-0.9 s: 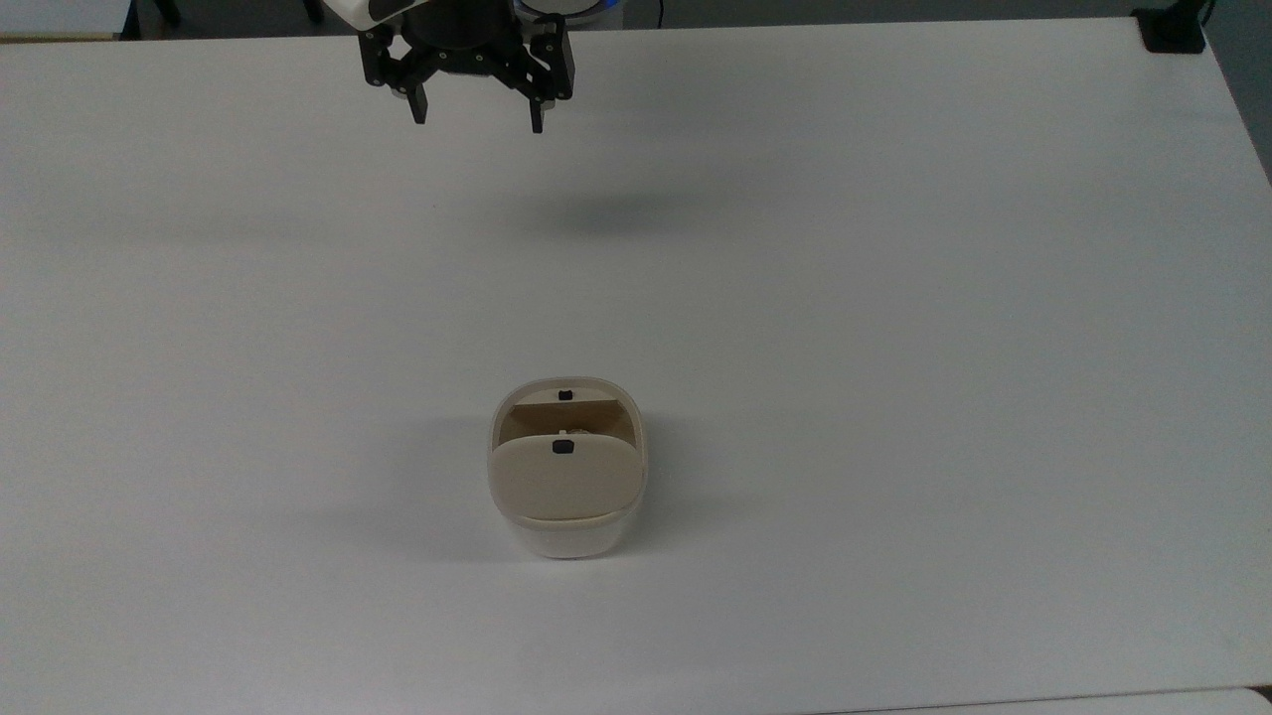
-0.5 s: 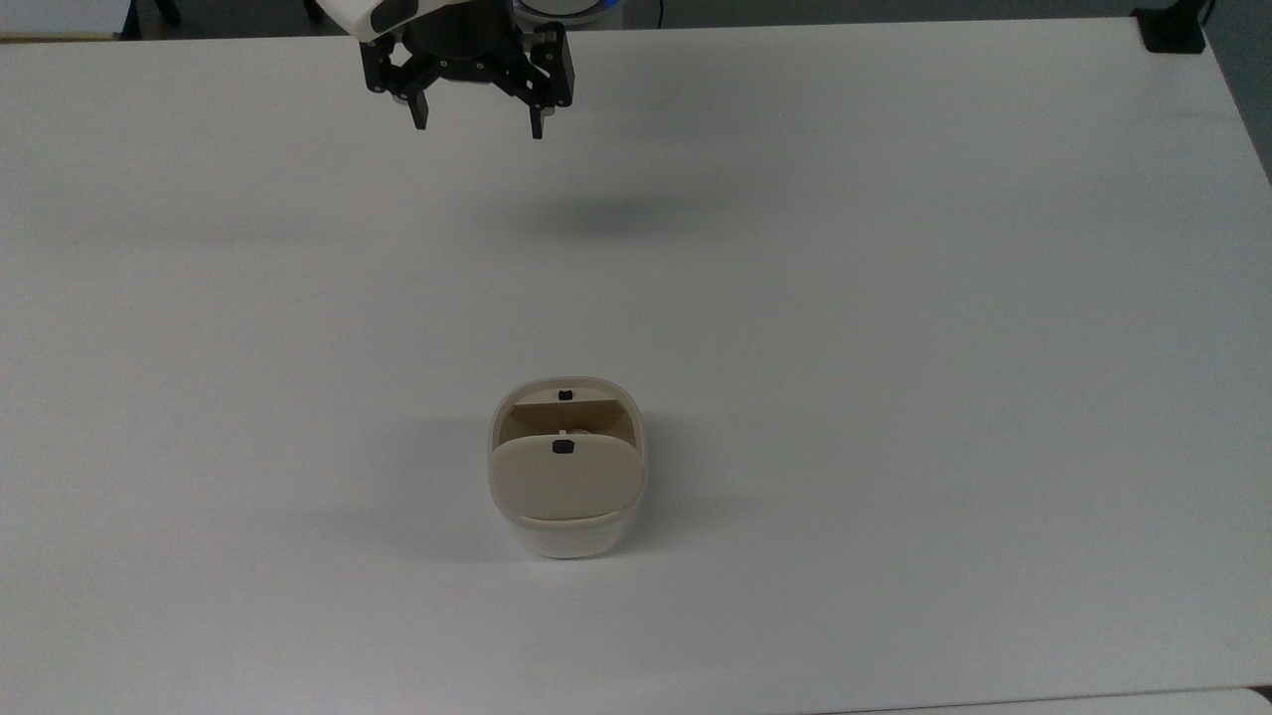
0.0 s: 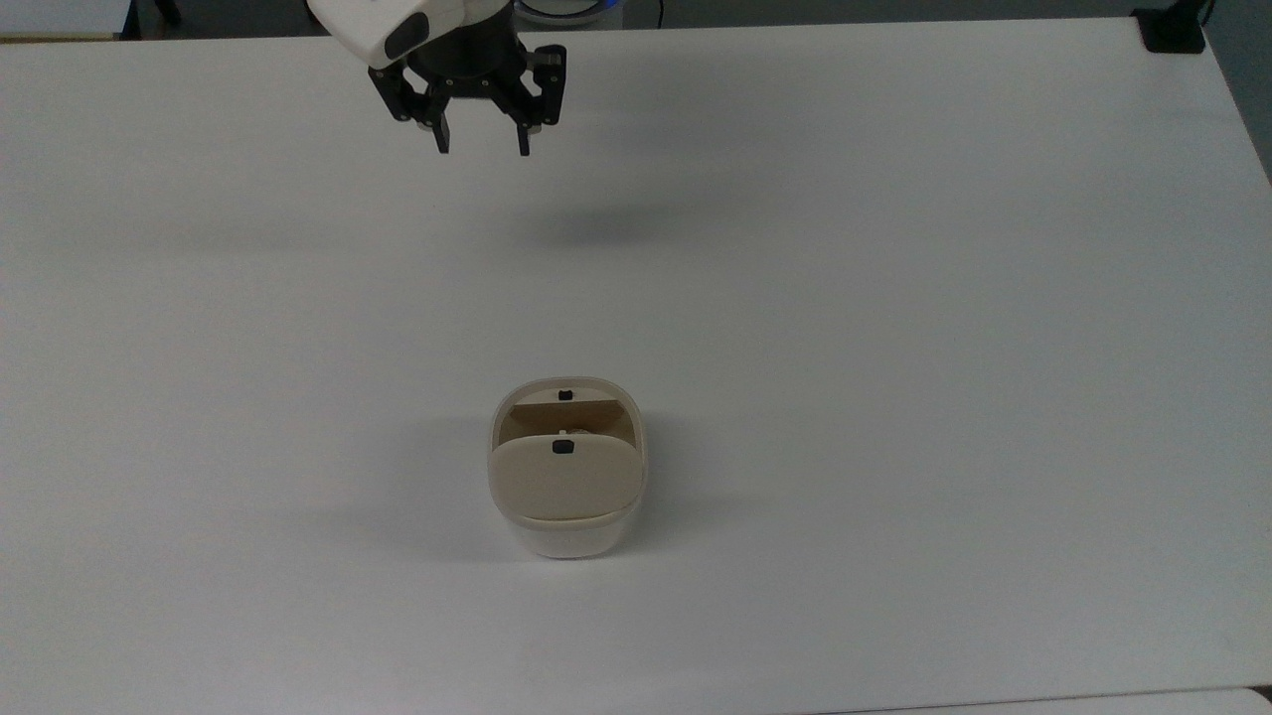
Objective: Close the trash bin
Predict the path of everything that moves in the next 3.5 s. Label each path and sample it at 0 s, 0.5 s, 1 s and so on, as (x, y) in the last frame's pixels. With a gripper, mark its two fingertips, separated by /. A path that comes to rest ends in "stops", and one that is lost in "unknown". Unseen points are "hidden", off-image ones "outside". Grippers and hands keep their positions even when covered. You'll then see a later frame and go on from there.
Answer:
beige trash bin lid: (566, 479) (566, 479) (566, 479) (566, 479) (566, 456) stops
gripper: (448, 145)/(524, 147) (506, 273)/(507, 273) (528, 395)/(529, 395) (553, 472)/(554, 472) (567, 441)/(568, 441) (570, 428)/(571, 428) (567, 424)/(572, 424) (507, 274)/(588, 274)

